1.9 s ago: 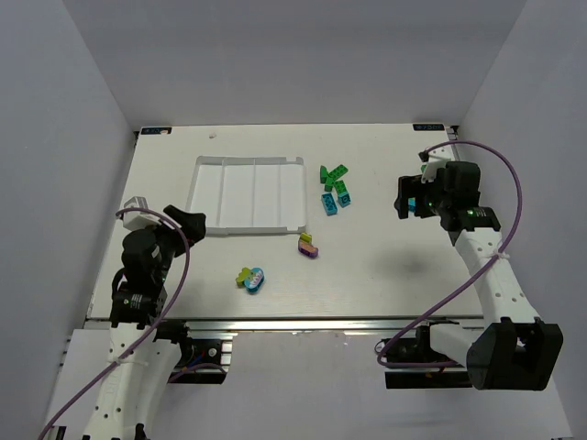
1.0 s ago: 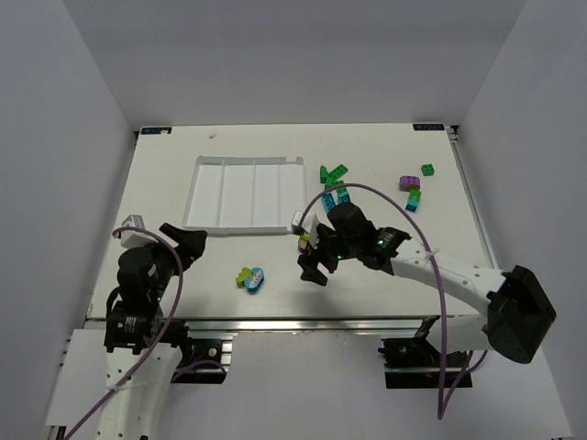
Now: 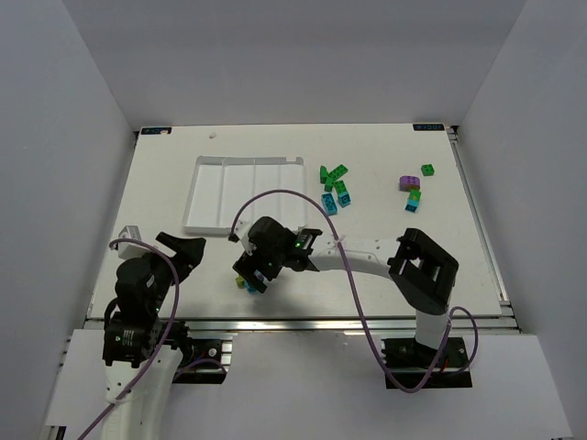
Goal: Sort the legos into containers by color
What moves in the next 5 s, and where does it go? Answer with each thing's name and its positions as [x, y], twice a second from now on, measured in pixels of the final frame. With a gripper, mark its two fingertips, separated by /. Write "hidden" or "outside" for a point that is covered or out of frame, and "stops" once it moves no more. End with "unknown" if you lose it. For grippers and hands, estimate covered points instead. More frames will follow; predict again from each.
lime green brick: [243, 277] hidden hidden hidden [259, 274] [252, 263] [243, 255] [240, 251] [239, 250] [216, 219] [195, 201]
teal oval printed brick: [254, 280] [254, 280] hidden hidden [269, 272] [261, 261] [251, 252] [249, 249] [249, 248] [289, 226] [300, 224]
left gripper: [206, 239]/[161, 233] [206, 241]/[161, 235] [208, 243]/[161, 238] [218, 242]/[169, 235] [237, 239]/[186, 224] [242, 243]/[191, 226] [243, 247]/[226, 247] [242, 249]/[235, 255] [244, 248]/[237, 255] [222, 213]/[215, 223] [201, 195]/[193, 207]
right gripper: [235, 268]/[262, 291] [231, 276]/[259, 299] [228, 277]/[256, 299] [243, 274]/[264, 297] [270, 261]/[271, 288] [264, 249]/[264, 275] [255, 241]/[253, 267] [252, 238]/[250, 265] [252, 237]/[249, 264] [293, 215]/[288, 240] [305, 213]/[299, 238]

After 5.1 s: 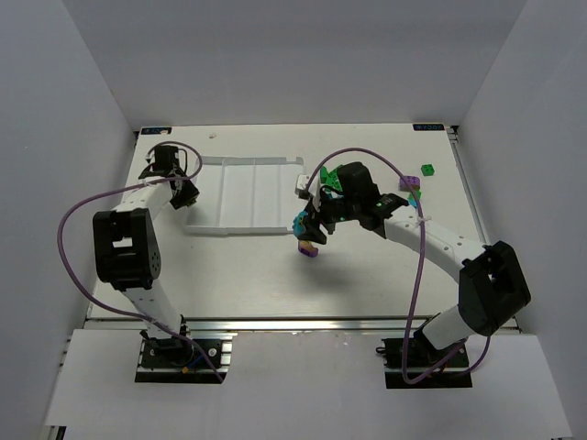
lime green brick: [192, 199] [203, 194] [206, 192] stops
teal oval printed brick: [301, 225] [298, 224] [297, 222] [264, 197] hidden [238, 198] [232, 201] stops
left gripper: [198, 192]/[190, 204] [209, 190]/[201, 200] [209, 176]/[182, 192] [213, 202]/[182, 189] [215, 220]/[181, 200] [220, 222]/[183, 203] [238, 225]/[204, 204] [309, 241]/[292, 216] [320, 239]/[299, 235] stops
right gripper: [305, 214]/[300, 238] [303, 213]/[297, 237] [301, 211]/[296, 236] [263, 185]/[264, 208] [237, 179]/[243, 201] [244, 181]/[255, 198] [279, 186]/[300, 192] [349, 230]/[374, 238] [359, 253]/[386, 262] stops

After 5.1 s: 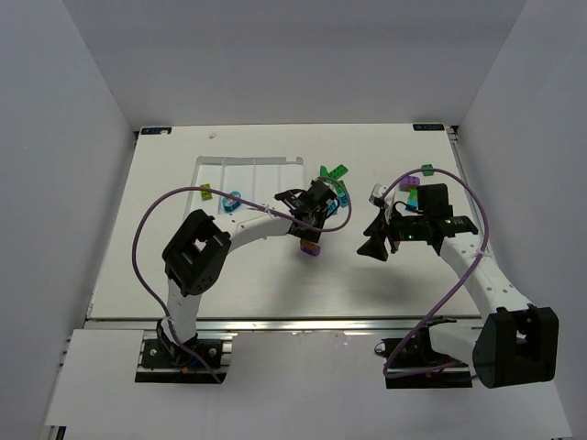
lime green brick: hidden hidden [318, 236] [316, 234] [316, 230] [315, 229] [314, 226] [305, 216] [294, 203] hidden hidden
purple brick with orange print: [310, 247] [315, 246] [323, 242] [323, 240] [322, 235] [323, 234] [321, 232] [318, 233] [317, 237] [319, 237] [311, 221]
left gripper: [317, 242]/[302, 237] [319, 239]/[305, 238] [322, 233]/[311, 240] [321, 231]/[311, 239] [321, 226]/[312, 235] [321, 225]/[312, 234] [319, 222]/[310, 232] [308, 211]/[301, 222] [284, 198]/[277, 209] [242, 199]/[229, 207] [220, 193]/[208, 203]
right gripper: [358, 252]/[385, 260] [354, 247]/[381, 255] [347, 236]/[373, 243] [334, 233]/[353, 239] [323, 233]/[332, 240] [321, 231]/[327, 238] [319, 229]/[325, 235] [318, 230]/[323, 236] [319, 233]/[323, 240] [320, 234]/[324, 240] [313, 218]/[318, 225]

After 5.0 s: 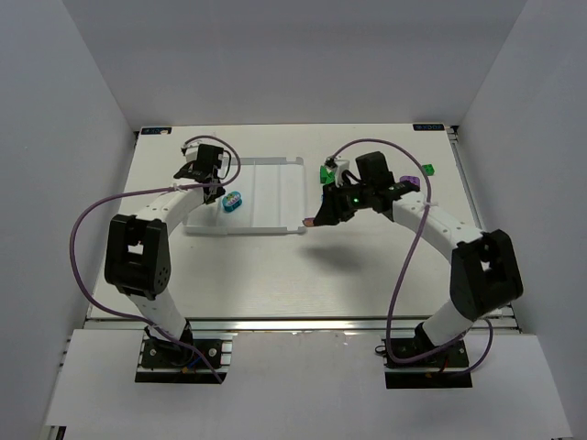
purple brick with orange print: [313, 222] [273, 201] [264, 195] stops
small teal square brick: hidden hidden hidden [412, 205] [412, 205] [412, 205] [413, 205] [406, 208] [393, 214] hidden hidden
green brick with orange mark: hidden hidden [414, 198] [414, 198] [414, 198] hidden hidden hidden [380, 214] [344, 241] [333, 247]
small green brick: hidden [415, 193] [415, 193] [415, 193] hidden hidden hidden hidden [376, 211] [339, 242] [328, 247]
left gripper: [220, 193]/[208, 203] [217, 195]/[197, 207] [219, 200]/[198, 172] [230, 230]/[202, 210] [243, 226]/[209, 207] [247, 229]/[212, 208] [252, 231]/[218, 209] [267, 230]/[232, 207] [293, 228]/[256, 203] [326, 236]/[293, 210] [338, 242]/[319, 232]
right gripper: [315, 219]/[319, 225] [274, 197]/[280, 205] [258, 181]/[276, 205] [362, 155]/[377, 168] [403, 193]/[421, 194] [406, 200]/[425, 202] [408, 198]/[423, 202] [402, 198]/[413, 206] [380, 208]/[386, 223] [346, 232]/[344, 251] [337, 235]/[332, 255]

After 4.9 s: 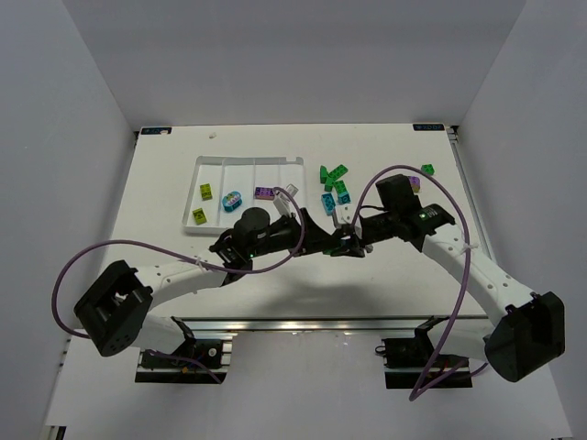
small teal square brick: hidden hidden [339, 245] [331, 246] [330, 246] [330, 245] [331, 244] [329, 241] [311, 231] [261, 212] [246, 220]
green brick with orange mark: [334, 247] [332, 246] [332, 246] [324, 246] [324, 246] [324, 245] [324, 244] [310, 236] [290, 229] hidden hidden
left gripper: [338, 242]/[317, 229] [338, 241]/[326, 240] [337, 243]/[331, 249] [327, 242]/[324, 250] [327, 242]/[324, 250] [327, 241]/[324, 249] [328, 240]/[325, 249] [313, 232]/[310, 241] [280, 223]/[277, 232] [244, 218]/[240, 227] [231, 223]/[228, 232]
right gripper: [338, 236]/[332, 255] [335, 233]/[330, 255] [334, 229]/[328, 259] [336, 232]/[333, 266] [334, 235]/[329, 257] [333, 236]/[329, 255] [333, 236]/[329, 254] [335, 233]/[331, 251] [317, 223]/[313, 241] [263, 201]/[262, 219] [239, 203]/[243, 221]

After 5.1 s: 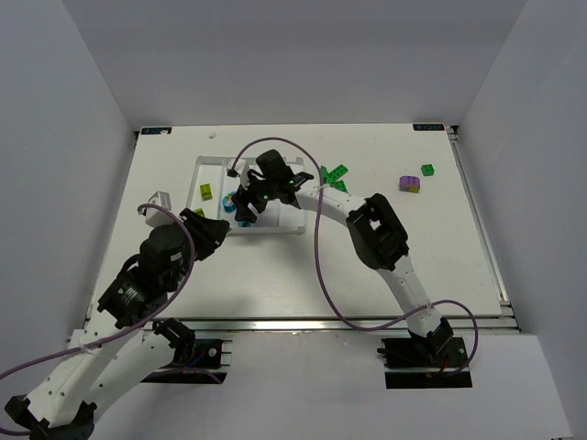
green brick with orange mark: hidden hidden [297, 226] [301, 227] [301, 227] [300, 225] [300, 225] [300, 225] [301, 225] [310, 218] [298, 203]
small green brick: hidden hidden hidden hidden hidden hidden hidden hidden [291, 226] [276, 222] [269, 233]
left gripper: [229, 224]/[226, 233] [257, 217]/[254, 226] [300, 222]/[297, 231] [305, 223]/[302, 233] [304, 222]/[302, 233] [303, 221]/[301, 231] [301, 221]/[298, 231] [298, 222]/[296, 231] [295, 222]/[292, 231] [280, 217]/[277, 227] [275, 227]/[271, 236]
right gripper: [235, 203]/[239, 221] [296, 198]/[299, 231] [306, 215]/[311, 252] [301, 210]/[304, 243] [296, 210]/[299, 240] [296, 216]/[296, 236] [297, 217]/[297, 236] [298, 217]/[297, 236] [299, 217]/[298, 236] [309, 211]/[307, 228] [298, 195]/[296, 211]

